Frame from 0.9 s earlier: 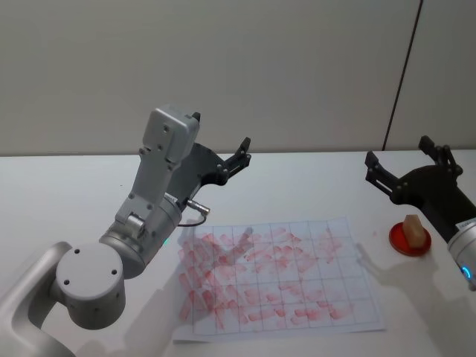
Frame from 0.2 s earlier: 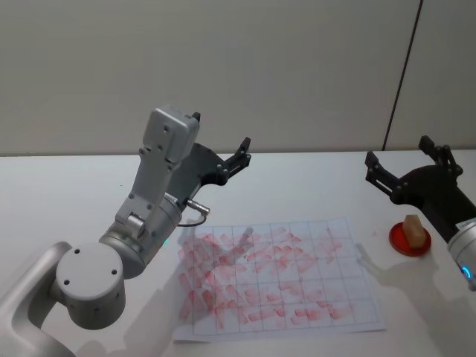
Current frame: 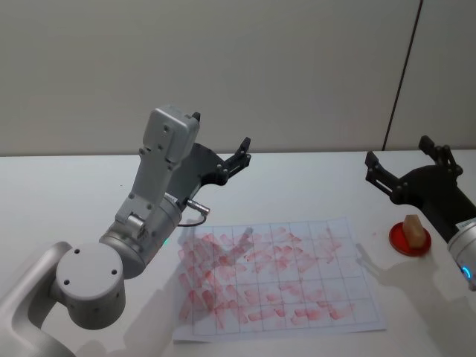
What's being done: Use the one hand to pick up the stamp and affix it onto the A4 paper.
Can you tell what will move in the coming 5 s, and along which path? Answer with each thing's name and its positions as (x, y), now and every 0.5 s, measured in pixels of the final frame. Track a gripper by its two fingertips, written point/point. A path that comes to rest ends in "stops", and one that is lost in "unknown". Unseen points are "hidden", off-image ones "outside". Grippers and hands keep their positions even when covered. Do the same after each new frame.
wooden stamp: (414, 231) (414, 231) (414, 231) (414, 231) (414, 231) (414, 231) (416, 232) (418, 233) (420, 234) (409, 194) (382, 191)
robot's right gripper: (369, 159)/(419, 144) (374, 162)/(424, 150) (384, 175)/(433, 166) (386, 198)/(433, 191) (391, 219)/(436, 215) (401, 229)/(427, 227) (411, 231)/(421, 230) (415, 236)/(425, 236) (415, 236)/(425, 236) (405, 193)/(416, 192) (377, 189)/(388, 187)

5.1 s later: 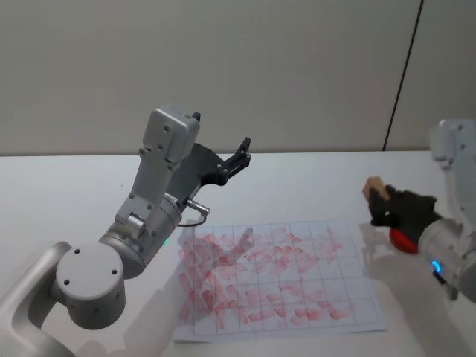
wooden stamp: (376, 193) (357, 224) (351, 231) (346, 233) (343, 226) (347, 202) (374, 192) (399, 202) (404, 212) (402, 222) (405, 225)
robot's right gripper: (371, 196)/(382, 195) (353, 226)/(363, 224) (347, 237)/(356, 234) (342, 239)/(351, 236) (339, 236)/(348, 233) (343, 200)/(352, 197) (371, 193)/(382, 192) (400, 205)/(411, 203) (399, 215)/(409, 213) (398, 225)/(408, 223) (396, 225)/(419, 223)

